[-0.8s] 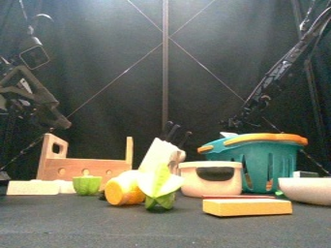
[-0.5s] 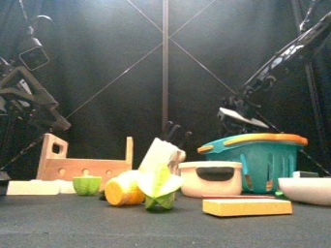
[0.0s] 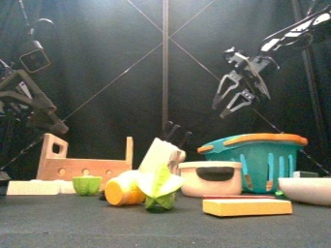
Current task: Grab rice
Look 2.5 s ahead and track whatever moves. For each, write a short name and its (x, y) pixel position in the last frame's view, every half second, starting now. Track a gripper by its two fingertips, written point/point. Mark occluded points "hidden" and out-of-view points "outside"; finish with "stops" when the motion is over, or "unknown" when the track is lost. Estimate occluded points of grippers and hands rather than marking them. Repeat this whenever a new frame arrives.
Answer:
left gripper: (66, 131)/(61, 134) (51, 151)/(56, 151) (32, 159)/(37, 157) (12, 179)/(22, 179) (17, 183)/(28, 181) (21, 192)/(32, 186)
right gripper: (214, 108)/(222, 117) (223, 108)/(227, 122) (227, 127)/(230, 138) (227, 137)/(230, 147) (227, 137)/(231, 148) (225, 134)/(227, 144)

